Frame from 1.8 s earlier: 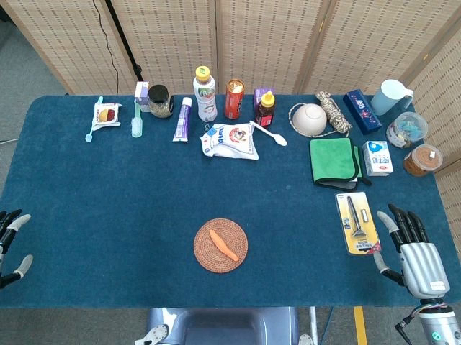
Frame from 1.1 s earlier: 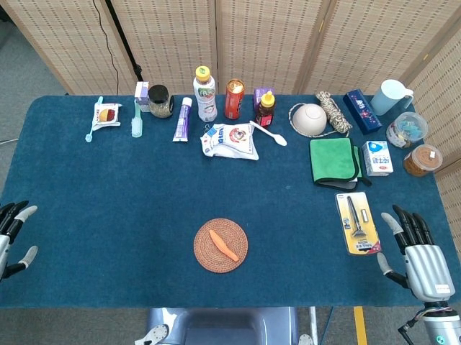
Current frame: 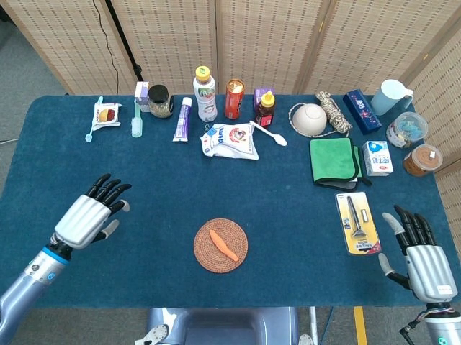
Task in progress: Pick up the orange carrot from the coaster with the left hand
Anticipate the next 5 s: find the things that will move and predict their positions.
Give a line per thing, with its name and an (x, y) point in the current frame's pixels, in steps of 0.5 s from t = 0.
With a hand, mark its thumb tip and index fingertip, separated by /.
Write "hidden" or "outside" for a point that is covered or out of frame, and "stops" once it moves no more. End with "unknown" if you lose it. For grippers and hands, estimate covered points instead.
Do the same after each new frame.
orange clay carrot: (223, 246) (223, 246) (223, 246) (223, 246) (223, 246) (223, 246) (224, 247) (222, 242) (205, 230) (186, 217) (188, 213)
left robot hand: (117, 221)/(128, 210) (155, 228)/(167, 216) (182, 232)/(196, 222) (198, 236)/(210, 227) (207, 238)/(217, 230) (212, 238)/(220, 231) (214, 238)/(221, 231) (212, 232)/(219, 225) (196, 220)/(205, 214) (178, 206)/(187, 202) (180, 201)/(191, 198)
right robot hand: (380, 254)/(383, 214) (378, 255)/(380, 214) (378, 255)/(381, 215) (380, 255)/(384, 215) (383, 256)/(387, 215) (386, 256)/(390, 216) (387, 257)/(392, 216) (385, 256)/(390, 216) (375, 254)/(377, 216) (353, 252)/(349, 218) (325, 252)/(317, 221)

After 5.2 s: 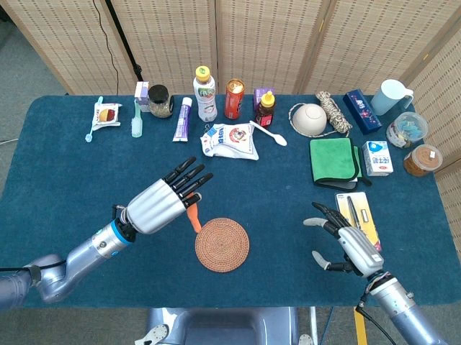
orange clay carrot: (193, 213) (208, 218) (220, 220) (234, 224) (241, 228) (240, 231) hidden hidden hidden (244, 234) (245, 234)
left robot hand: (186, 202)/(197, 198) (203, 208)/(215, 208) (216, 213)/(228, 211) (231, 218)/(243, 217) (237, 221)/(248, 221) (239, 224)/(250, 224) (241, 227)/(252, 227) stops
right robot hand: (313, 252)/(304, 223) (292, 251)/(282, 226) (280, 247)/(271, 230) (265, 248)/(256, 234) (257, 248)/(251, 238) (248, 251)/(244, 241) (249, 246)/(247, 239) (248, 246)/(247, 240) (247, 249)/(246, 242) stops

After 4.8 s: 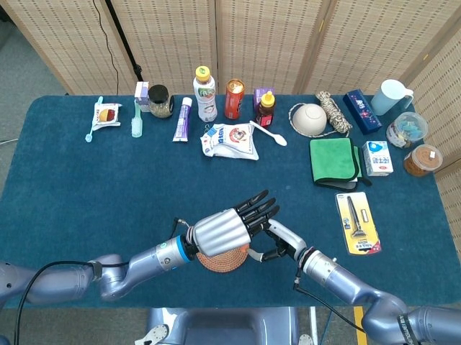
orange clay carrot: (245, 234) (246, 234) (246, 234) (247, 236) (248, 236) (247, 235) (243, 230) (231, 219) (212, 207) (191, 193) (174, 181)
left robot hand: (242, 228)/(253, 227) (242, 228)/(253, 227) (242, 228)/(253, 227) (242, 227)/(253, 226) (241, 225)/(251, 224) (238, 221)/(249, 219) (232, 214)/(243, 212) (214, 200)/(225, 196) (189, 185)/(199, 179) (171, 176)/(181, 170) (161, 171)/(171, 165)
right robot hand: (246, 249)/(246, 244) (247, 249)/(247, 244) (247, 249)/(247, 244) (249, 249)/(248, 244) (251, 250)/(250, 244) (254, 249)/(252, 243) (256, 250)/(254, 245) (260, 251)/(258, 247) (264, 251)/(262, 248) (267, 250)/(265, 247) (269, 249)/(266, 247)

